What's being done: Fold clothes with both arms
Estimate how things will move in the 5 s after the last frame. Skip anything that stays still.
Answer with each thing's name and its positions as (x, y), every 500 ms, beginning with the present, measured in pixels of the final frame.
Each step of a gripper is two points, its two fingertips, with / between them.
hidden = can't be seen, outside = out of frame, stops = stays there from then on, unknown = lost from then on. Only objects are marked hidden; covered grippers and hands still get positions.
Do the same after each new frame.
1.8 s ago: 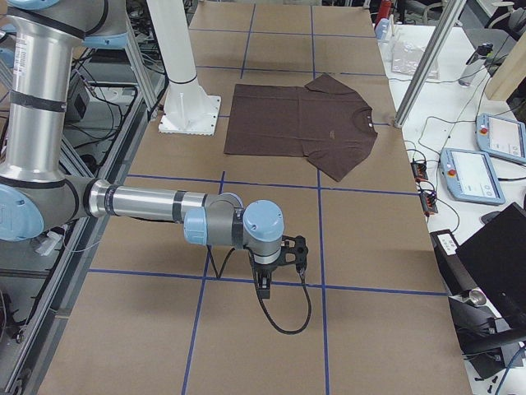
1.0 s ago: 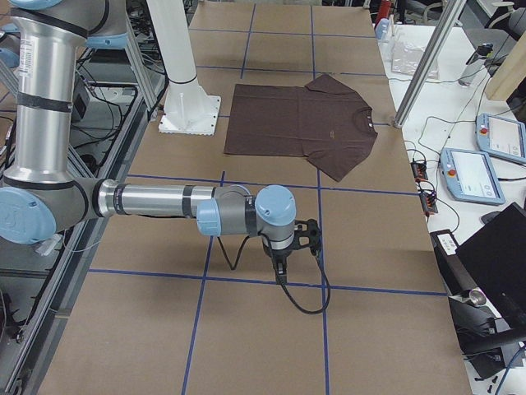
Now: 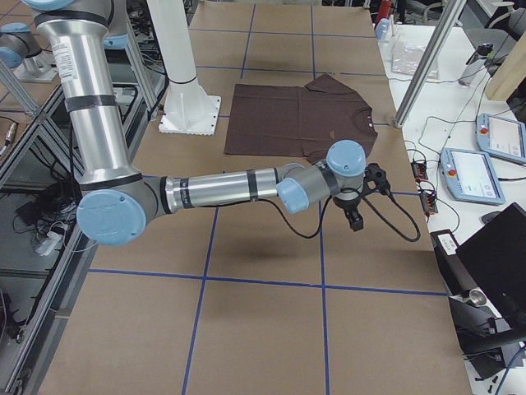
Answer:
robot's right gripper: (342, 199)/(354, 224) (355, 163)/(360, 183) (345, 160)/(347, 176) (343, 165)/(344, 178) (341, 169)/(342, 180) (339, 171)/(340, 181) (338, 172)/(340, 183) (339, 176)/(339, 180) (341, 167)/(341, 167) (338, 142)/(338, 142) (335, 133)/(335, 133)

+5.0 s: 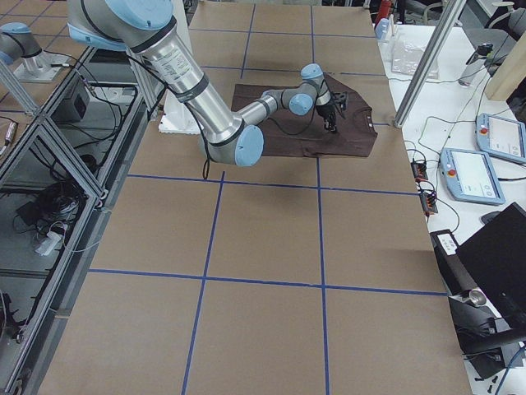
robot's left gripper: outside outside outside/(317, 5) (323, 27)/(319, 32) (322, 62)/(322, 66) (324, 74)/(324, 78) (324, 75)/(324, 79) (324, 74)/(324, 79) (324, 75)/(324, 79) (325, 77)/(325, 78) (329, 78)/(329, 78)
robot's right gripper: (335, 133)/(335, 133) (338, 128)/(337, 135) (352, 127)/(355, 144) (361, 160)/(368, 180) (356, 185)/(364, 208) stops

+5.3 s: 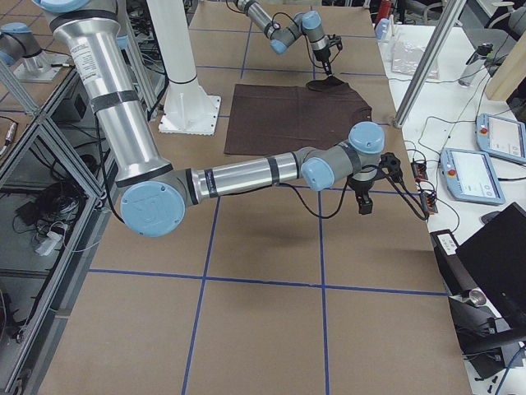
robot's left gripper: (330, 81)/(330, 81) (330, 93)/(330, 93) (329, 90)/(330, 95) (320, 78)/(318, 87) (297, 75)/(294, 82) (265, 76)/(263, 81) (245, 80)/(245, 86) (240, 82)/(240, 88) stops
robot's right gripper: (353, 188)/(362, 211) (353, 188)/(361, 212) (353, 185)/(361, 209) (335, 161)/(339, 182) (292, 139)/(290, 158) (258, 129)/(253, 146) (243, 128)/(238, 144) stops

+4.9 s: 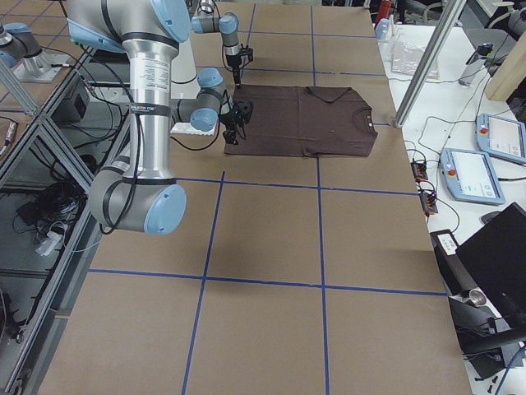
robot's left gripper: (238, 85)/(238, 90) (238, 88)/(238, 88) (238, 88)/(238, 88) (240, 88)/(240, 88) (242, 87)/(242, 87) (243, 87)/(243, 87) (243, 86)/(243, 86) (243, 86)/(243, 86) (243, 86)/(243, 86) (243, 86)/(243, 86) (240, 79)/(240, 79)
robot's right gripper: (242, 128)/(237, 144) (242, 128)/(237, 144) (240, 130)/(234, 144) (232, 141)/(228, 151) (227, 144)/(223, 153) (226, 146)/(222, 154) (226, 145)/(222, 153) (226, 147)/(222, 155) (225, 148)/(223, 155) (225, 151)/(225, 152) (227, 140)/(227, 141)

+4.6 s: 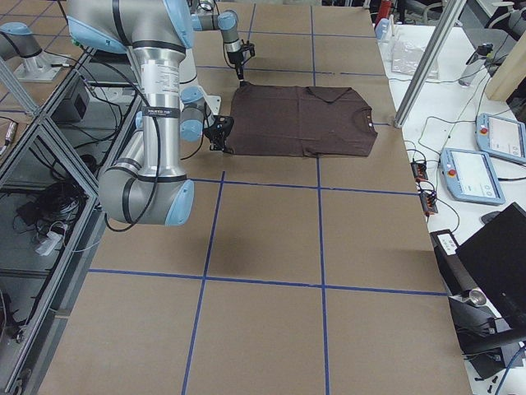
dark brown T-shirt: (299, 122) (293, 117) (286, 113) (288, 112) (297, 115) (306, 117) (308, 119) stops
robot's left gripper: (243, 86)/(243, 86) (237, 72)/(237, 72) (228, 50)/(228, 50) (261, 50)/(261, 51) (295, 55)/(295, 55) (316, 71)/(316, 71) (324, 81)/(324, 81) (327, 83)/(327, 83) (327, 80)/(326, 83) (311, 67)/(308, 77) (284, 76)/(283, 82)
robot's right gripper: (226, 151)/(226, 151) (224, 133)/(224, 133) (220, 111)/(220, 112) (254, 107)/(253, 108) (295, 114)/(295, 114) (326, 135)/(326, 135) (335, 145)/(335, 145) (335, 148)/(335, 149) (333, 145)/(332, 149) (333, 133)/(332, 148) (333, 132)/(332, 148)

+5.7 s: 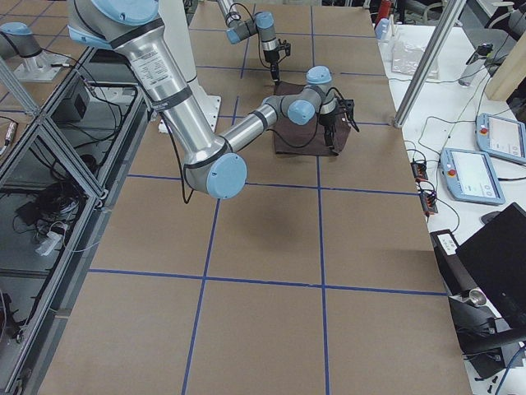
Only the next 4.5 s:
dark brown T-shirt: (311, 119) (311, 119) (311, 119) (311, 119) (311, 119) (312, 116) (325, 108) (334, 105) stops
robot's left gripper: (277, 82)/(277, 86) (277, 84)/(277, 86) (277, 84)/(277, 87) (276, 86)/(275, 88) (275, 87)/(275, 87) (288, 79)/(288, 80) (325, 72)/(325, 73) (352, 74)/(352, 75) (353, 67)/(352, 71) (344, 61)/(341, 70)
robot's right gripper: (333, 133)/(332, 149) (333, 134)/(332, 149) (333, 135)/(332, 150) (333, 135)/(332, 151) (333, 135)/(332, 150) (333, 135)/(332, 150) (333, 134)/(332, 150) (332, 131)/(331, 147) (325, 124)/(322, 139) (319, 121)/(316, 131)

